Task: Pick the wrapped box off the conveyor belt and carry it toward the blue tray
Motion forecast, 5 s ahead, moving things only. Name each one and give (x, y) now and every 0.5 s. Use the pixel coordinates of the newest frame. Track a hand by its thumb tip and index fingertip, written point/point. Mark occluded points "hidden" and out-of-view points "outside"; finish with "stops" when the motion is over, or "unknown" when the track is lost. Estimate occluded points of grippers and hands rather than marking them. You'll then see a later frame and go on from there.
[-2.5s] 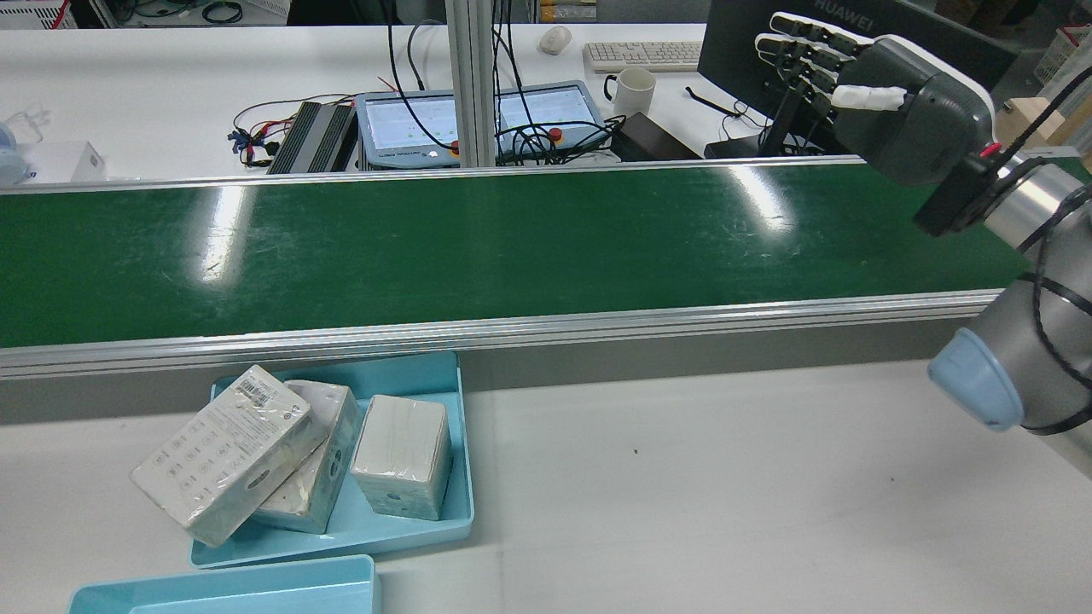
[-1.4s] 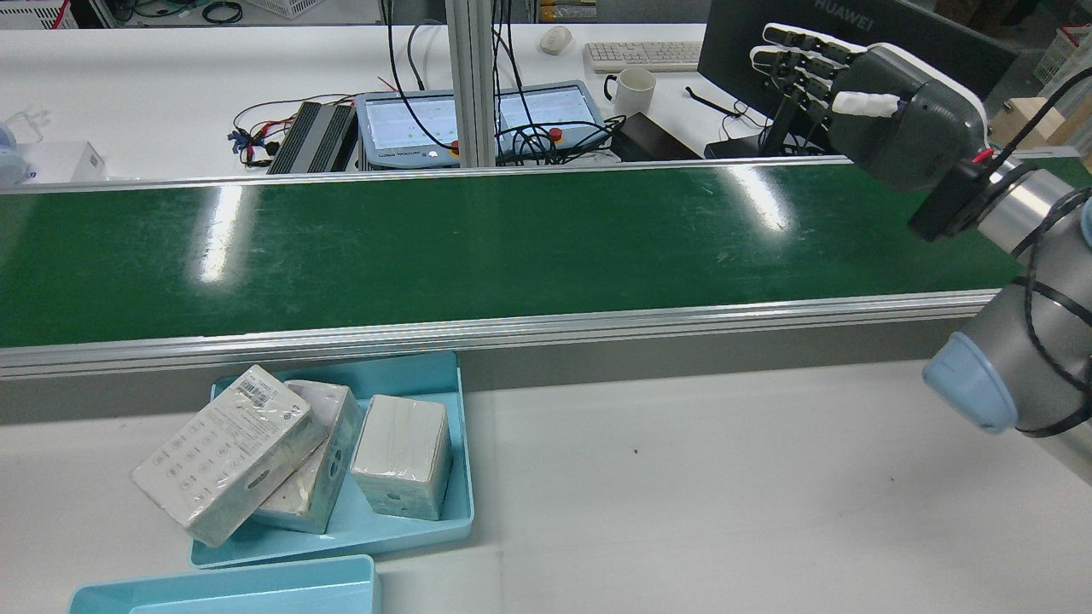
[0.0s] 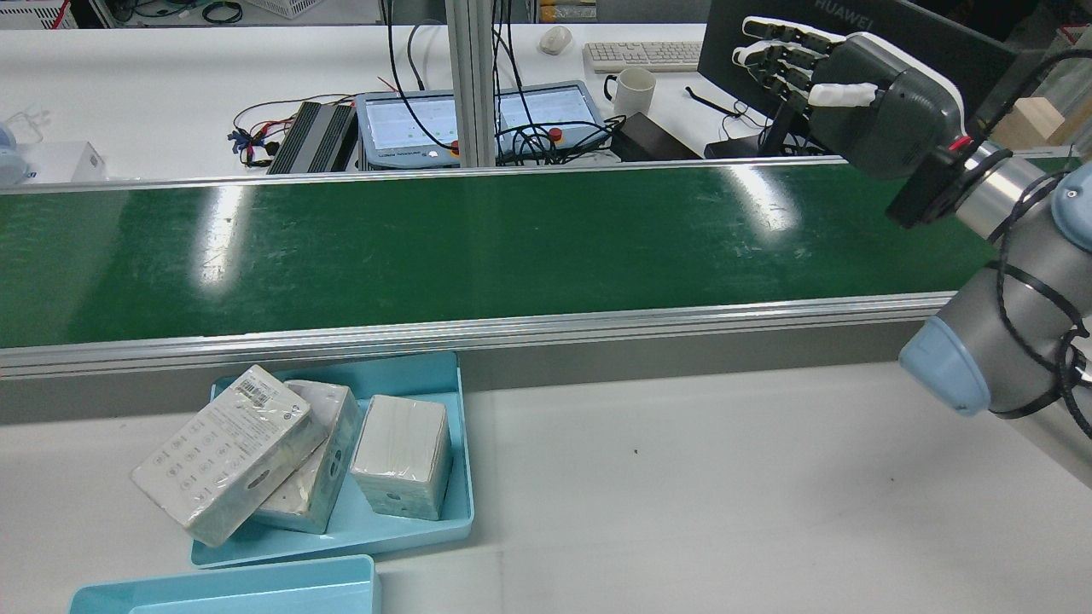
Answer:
plastic-wrapped white box: hidden (2, 244) (8, 244) (18, 237) (27, 223) (43, 215) (65, 211) (96, 209) (130, 208) (164, 206) (199, 205)
five-fingered robot hand: (810, 96)/(735, 56) (823, 96)/(746, 55) (845, 90)/(760, 57) (862, 84)/(770, 61) (866, 83)/(773, 64) (827, 104)/(751, 74) (775, 101)/(706, 51) (778, 108)/(706, 59) (787, 112)/(712, 64) (791, 107)/(718, 57) (784, 114)/(713, 65)

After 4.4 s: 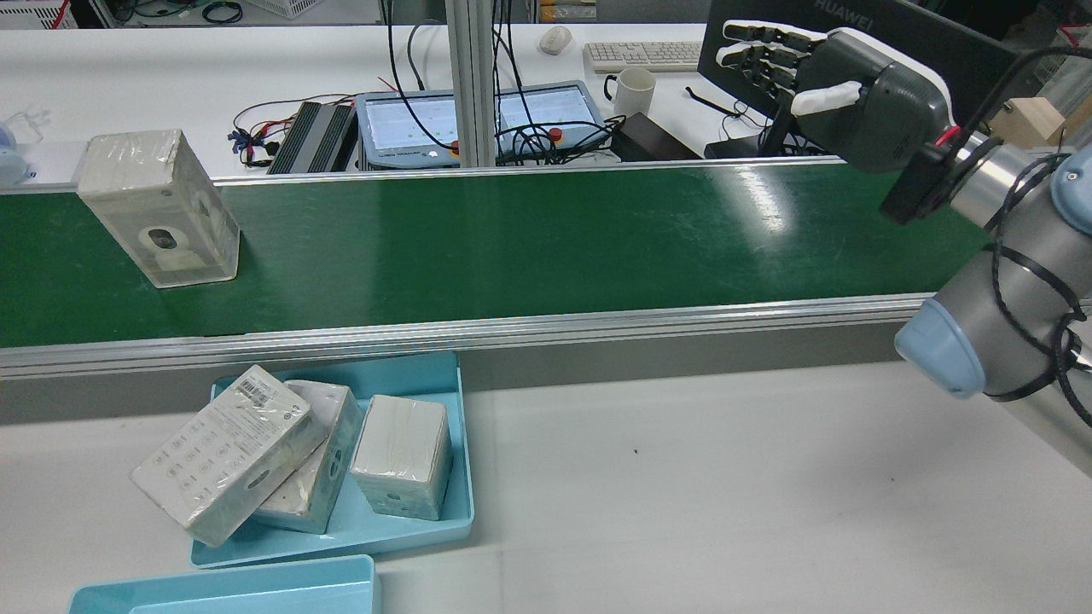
plastic-wrapped white box: (160, 206) (195, 205) (231, 204) (265, 203) (299, 200) (333, 200) (367, 199) (401, 197) (435, 196) (468, 195) (502, 193)
five-fingered robot hand: (792, 106)/(718, 56) (785, 113)/(714, 65) (778, 121)/(709, 73) (750, 142)/(688, 99) (715, 163)/(660, 114) (680, 166)/(633, 108) (677, 152)/(626, 101) (683, 162)/(629, 113) (684, 179)/(631, 125) (686, 174)/(636, 120) (689, 168)/(641, 115)

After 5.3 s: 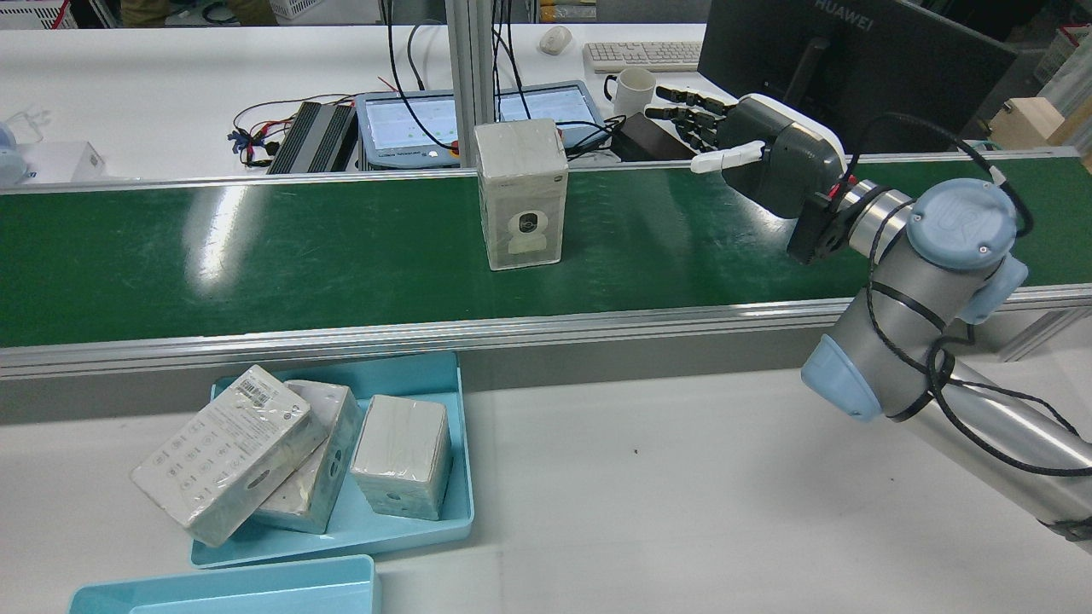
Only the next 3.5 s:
plastic-wrapped white box: (520, 193) (552, 191) (584, 190) (591, 189) (579, 179) (540, 188) (390, 339) (330, 382)
five-fingered robot hand: (691, 165)/(643, 113) (659, 180)/(621, 122) (628, 194)/(599, 132) (600, 195)/(579, 138) (583, 168)/(567, 128) (549, 149)/(535, 126) (386, 310)/(386, 266) (333, 424)/(331, 278)

